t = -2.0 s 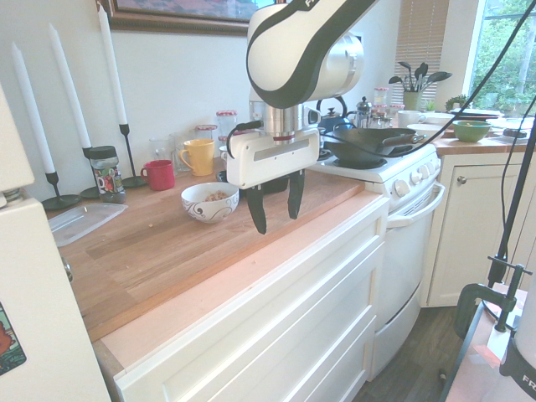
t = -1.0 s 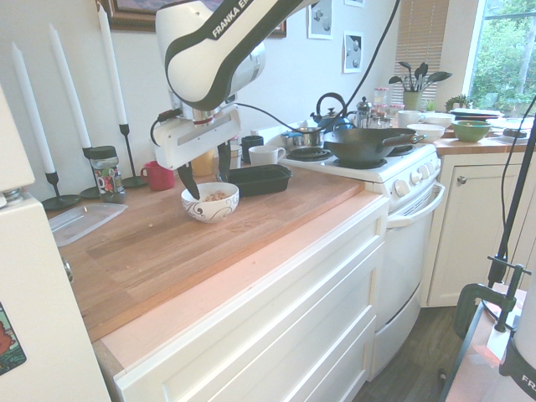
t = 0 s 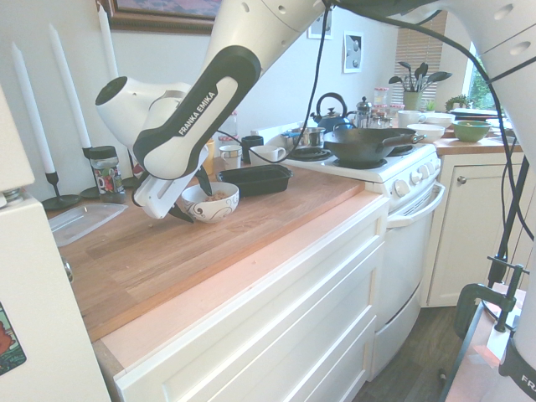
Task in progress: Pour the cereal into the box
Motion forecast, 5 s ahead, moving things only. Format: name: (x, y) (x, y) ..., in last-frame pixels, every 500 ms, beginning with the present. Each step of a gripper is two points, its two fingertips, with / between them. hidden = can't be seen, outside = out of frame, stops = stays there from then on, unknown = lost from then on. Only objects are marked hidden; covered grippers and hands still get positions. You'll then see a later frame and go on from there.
white patterned bowl: (210, 202) (212, 201) (213, 196) (209, 184) (206, 171) (212, 153) (219, 144) (225, 147) (229, 147) (226, 146) (229, 152)
cereal: (215, 199) (217, 198) (218, 193) (212, 181) (208, 170) (214, 155) (220, 148) (227, 152) (235, 156) (237, 168) (239, 177)
gripper: (208, 190)/(191, 216) (205, 196)/(192, 214) (204, 201)/(198, 210) (204, 208)/(203, 209) (188, 181)/(187, 183) (192, 151)/(191, 151) (202, 142)/(200, 142) (207, 141)/(205, 141) (217, 135)/(216, 134) (215, 131)/(214, 129) (219, 137)/(218, 135)

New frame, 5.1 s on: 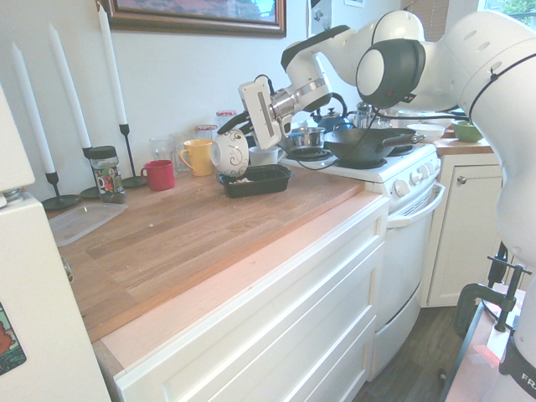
white patterned bowl: (229, 153) (232, 153) (233, 154) (224, 144) (217, 135) (224, 142) (229, 146) (209, 132) (194, 163) (214, 179) (208, 191)
gripper: (220, 137)/(220, 135) (225, 135)/(225, 133) (226, 134)/(226, 133) (217, 125)/(217, 123) (206, 122)/(205, 121) (217, 127)/(216, 125) (224, 128)/(224, 126) (200, 115)/(199, 113) (176, 164)/(174, 164) (195, 183)/(194, 184) (188, 205)/(186, 206)

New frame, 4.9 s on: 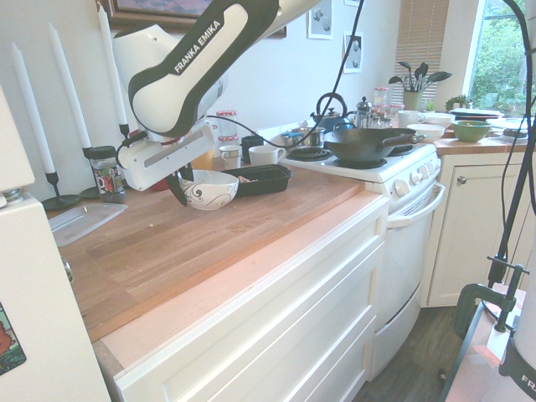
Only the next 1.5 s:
white patterned bowl: (209, 189) (206, 200) (203, 211) (201, 214)
gripper: (189, 199)/(187, 200) (189, 221)/(187, 222) (187, 226)/(186, 228) (185, 226)/(175, 234)

